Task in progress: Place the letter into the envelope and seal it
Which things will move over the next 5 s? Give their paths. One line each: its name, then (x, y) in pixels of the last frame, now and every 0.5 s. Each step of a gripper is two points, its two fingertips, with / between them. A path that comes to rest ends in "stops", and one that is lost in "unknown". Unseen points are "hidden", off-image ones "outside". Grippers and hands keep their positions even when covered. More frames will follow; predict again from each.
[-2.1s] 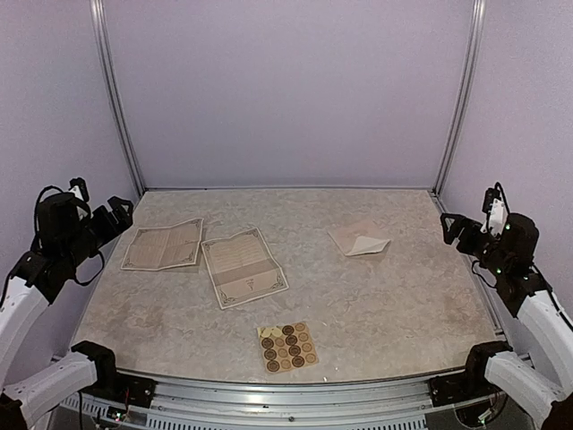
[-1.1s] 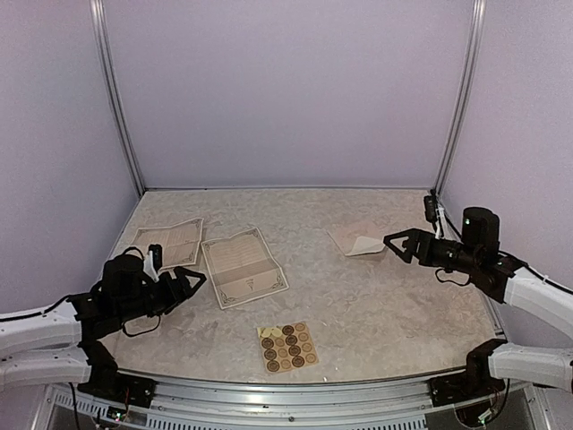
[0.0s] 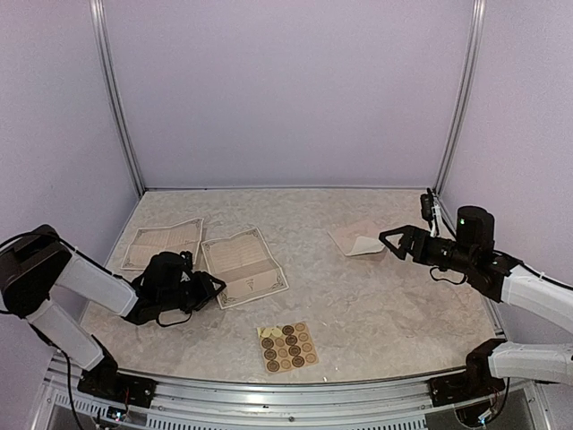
lined letter sheet: (244, 268) (248, 263) (267, 255) (291, 256) (304, 260) (302, 256) (304, 243) (309, 231) (313, 241) (308, 265) (296, 277)
robot's left gripper: (215, 291)/(224, 284) (225, 282)/(225, 282) (256, 244)/(256, 244) (276, 262)/(277, 263) (285, 263)/(285, 263) (273, 272)/(274, 273) (275, 266)/(281, 282) (283, 267)/(283, 267) (283, 284)/(283, 285) (275, 274)/(275, 275) (264, 263)/(264, 263)
robot's right gripper: (380, 236)/(399, 241) (384, 233)/(403, 238) (376, 238)/(388, 238) (360, 254)/(363, 253) (337, 276)/(335, 283) (342, 266)/(339, 268) (350, 258)/(350, 258) (360, 261)/(356, 258) (359, 239)/(351, 225) (375, 268)/(357, 246) (377, 304)/(353, 279)

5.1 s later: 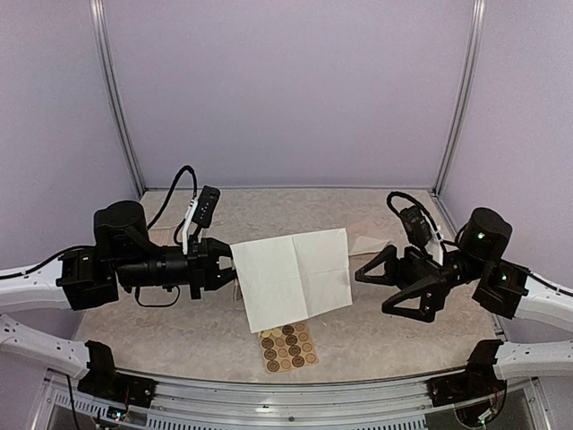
lined letter sheet: (293, 279) (291, 285) (295, 291) (308, 265) (326, 263) (308, 275) (305, 278) (301, 266) (300, 266) (298, 264) (273, 237)
robot's left gripper: (257, 260)/(257, 260) (252, 263)/(252, 264) (257, 268)/(257, 269) (223, 238)/(230, 247) (237, 246)/(249, 254) (272, 263)/(281, 274) (291, 282)/(291, 283) (284, 269)/(284, 270) (283, 271)/(283, 271) (281, 270)/(282, 273) (259, 233)/(260, 233)
robot's right gripper: (384, 307)/(357, 277) (347, 275)/(344, 255) (333, 279)/(326, 265) (337, 249)/(337, 248) (327, 257)/(327, 257) (310, 270)/(310, 269) (307, 271)/(307, 271) (321, 259)/(328, 241) (313, 271)/(311, 261) (312, 261)/(312, 260) (315, 253)/(331, 248)

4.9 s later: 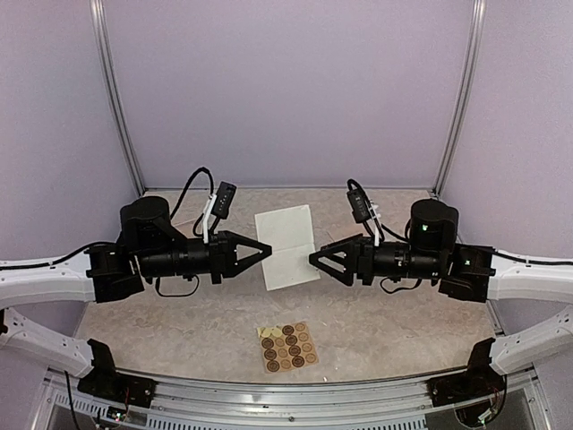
lined letter sheet: (287, 247) (192, 182) (168, 177) (165, 178) (165, 180) (172, 183) (199, 201) (250, 241) (288, 266) (297, 261) (315, 255)
pink envelope: (359, 238) (359, 238) (359, 238) (357, 238) (348, 235) (327, 248) (307, 284) (308, 297) stops
robot's left gripper: (270, 249)/(270, 249) (182, 186)/(182, 186) (156, 181)/(157, 181) (154, 183)/(155, 182) (152, 185)/(152, 185) (157, 186)/(157, 186) (183, 197)/(184, 197) (232, 243)/(232, 244) (270, 271)/(270, 271) (278, 267)/(278, 267) (272, 261)/(284, 264)
robot's right gripper: (312, 257)/(323, 250) (360, 237)/(383, 247) (370, 244)/(391, 254) (373, 240)/(385, 247) (371, 234)/(372, 234) (334, 234)/(334, 234) (327, 265)/(328, 265) (331, 236)/(353, 230) (333, 258)/(325, 239) (313, 261)/(309, 256) (316, 250)/(316, 249)

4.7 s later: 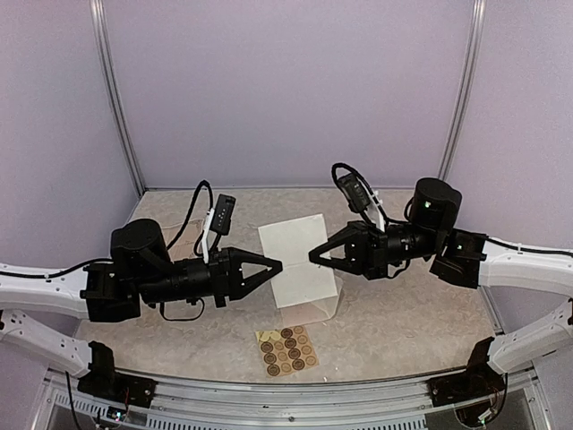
lined letter sheet: (298, 261) (328, 250) (338, 277) (338, 280) (337, 289) (334, 292) (336, 288) (333, 290) (327, 290) stops
robot's left gripper: (280, 264)/(281, 266) (266, 266)/(280, 263) (269, 300)/(284, 295) (276, 305)/(290, 301) (280, 305)/(290, 301) (283, 305)/(292, 302) (287, 307)/(288, 307) stops
robot's right gripper: (310, 256)/(310, 256) (335, 247)/(335, 247) (343, 272)/(344, 272) (345, 276)/(345, 276) (344, 285)/(344, 285) (343, 288)/(343, 288) (343, 286)/(344, 286) (345, 286)/(345, 286) (337, 288)/(337, 288) (333, 293)/(333, 293) (337, 288)/(337, 288)

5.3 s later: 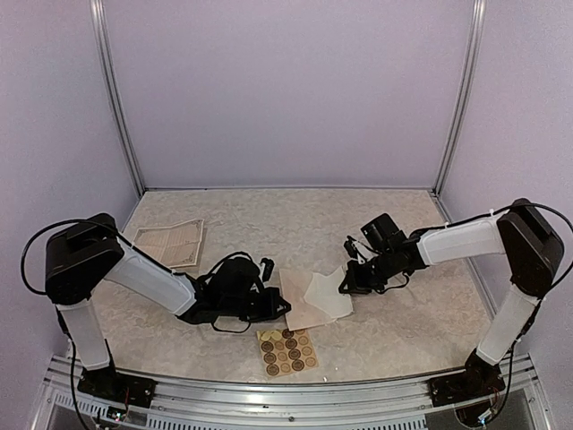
lined letter sheet: (329, 294) (329, 295) (332, 297) (336, 298) (335, 301) (334, 304) (331, 304) (328, 302) stops
pink envelope: (311, 299) (316, 302) (316, 305) (318, 307) stops
robot's right gripper: (340, 290)/(341, 290) (339, 291)/(339, 291) (341, 295)/(341, 295) (345, 295)/(345, 295) (350, 298)/(351, 299) (345, 299)/(346, 299) (342, 299)/(342, 299) (338, 299)/(338, 299) (336, 298)/(337, 298) (336, 303)/(336, 303) (326, 306)/(327, 306)

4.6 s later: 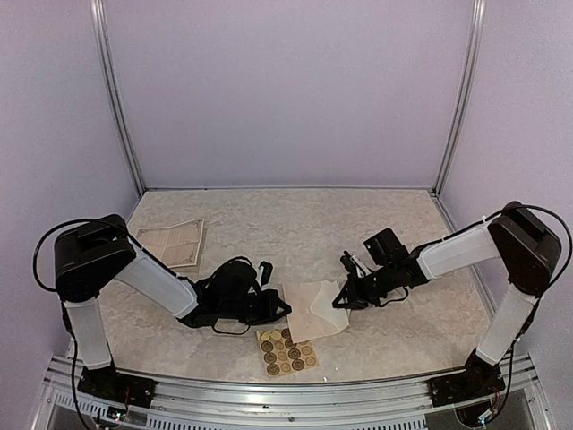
robot's left gripper: (289, 310)/(290, 310) (290, 310)/(291, 309) (286, 307)/(293, 306) (283, 310)/(296, 307) (285, 311)/(294, 310) (287, 311)/(292, 310) (288, 311)/(292, 310) (288, 310)/(293, 309) (250, 263)/(279, 261) (183, 244)/(217, 250) (180, 245)/(209, 256)
robot's right gripper: (334, 305)/(334, 305) (325, 305)/(325, 305) (329, 295)/(341, 296) (332, 306)/(346, 305) (330, 309)/(344, 307) (325, 307)/(338, 306) (315, 310)/(328, 308) (311, 310)/(323, 308) (314, 284)/(338, 280) (324, 287)/(351, 281) (325, 281)/(353, 277)

